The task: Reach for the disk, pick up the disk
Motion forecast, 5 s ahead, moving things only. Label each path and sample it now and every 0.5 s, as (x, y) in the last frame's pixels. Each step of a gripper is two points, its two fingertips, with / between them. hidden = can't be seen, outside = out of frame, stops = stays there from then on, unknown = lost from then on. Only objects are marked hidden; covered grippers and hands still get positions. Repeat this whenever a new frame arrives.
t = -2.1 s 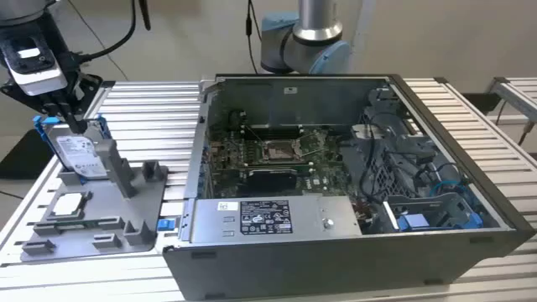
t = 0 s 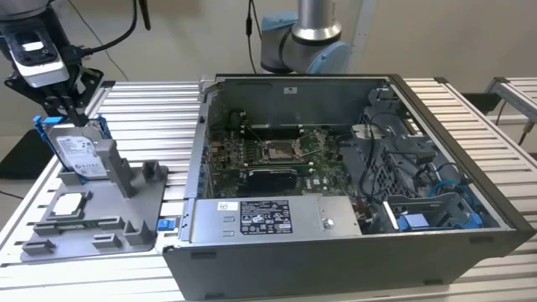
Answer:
gripper: (81, 117)/(81, 117) (78, 111)/(78, 111) (72, 108)/(72, 108) (65, 106)/(65, 106) (57, 106)/(57, 106) (51, 106)/(51, 106) stops

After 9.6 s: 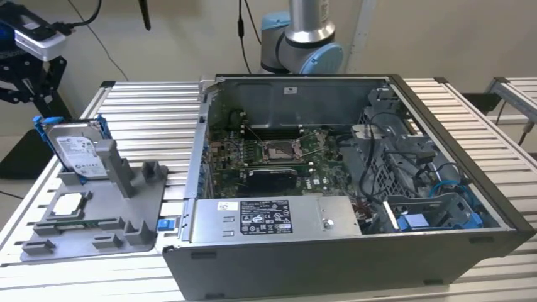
gripper: (46, 109)/(46, 109) (46, 110)/(46, 110) (46, 110)/(46, 110) (45, 110)/(45, 110) (45, 110)/(45, 110) (45, 110)/(45, 110) (44, 111)/(44, 111) (44, 111)/(44, 111) (44, 111)/(44, 111) (45, 111)/(45, 111) (51, 98)/(34, 118)

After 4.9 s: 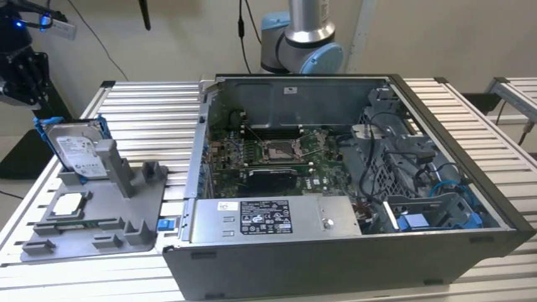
gripper: (45, 112)/(45, 112) (54, 91)/(29, 121) (55, 91)/(32, 122) (58, 94)/(35, 125) (60, 98)/(38, 129) (63, 101)/(42, 132) (65, 105)/(45, 136) (68, 109)/(48, 140) (70, 112)/(51, 143) (73, 116)/(54, 147) (75, 119)/(56, 150)

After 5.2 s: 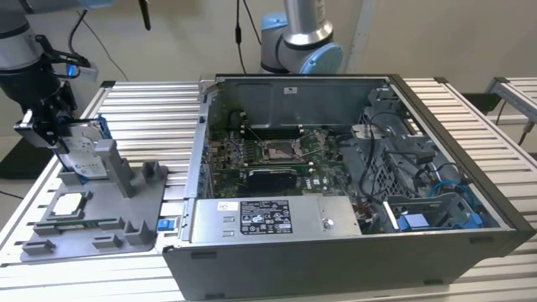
gripper: (76, 120)/(57, 151) (77, 122)/(59, 153) (77, 124)/(60, 155) (78, 124)/(60, 155) (72, 144)/(72, 144) stops

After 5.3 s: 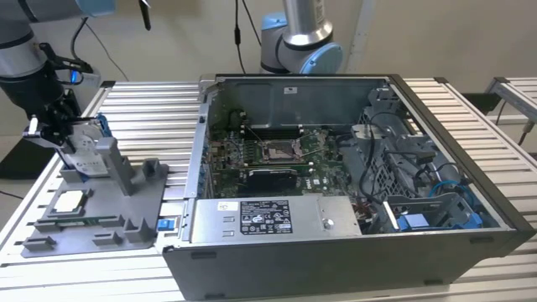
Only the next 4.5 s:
hard disk in blue caddy: (83, 148) (83, 148) (83, 148) (83, 148) (82, 146) (82, 144) (80, 142) (79, 140) (78, 137) (76, 134)
gripper: (73, 142)/(73, 142) (73, 142)/(73, 142) (73, 142)/(73, 142) (73, 142)/(73, 142) (72, 141)/(72, 141) (70, 138)/(70, 138) (69, 136)/(69, 136) (67, 133)/(67, 133) (65, 130)/(65, 130) (63, 127)/(63, 127)

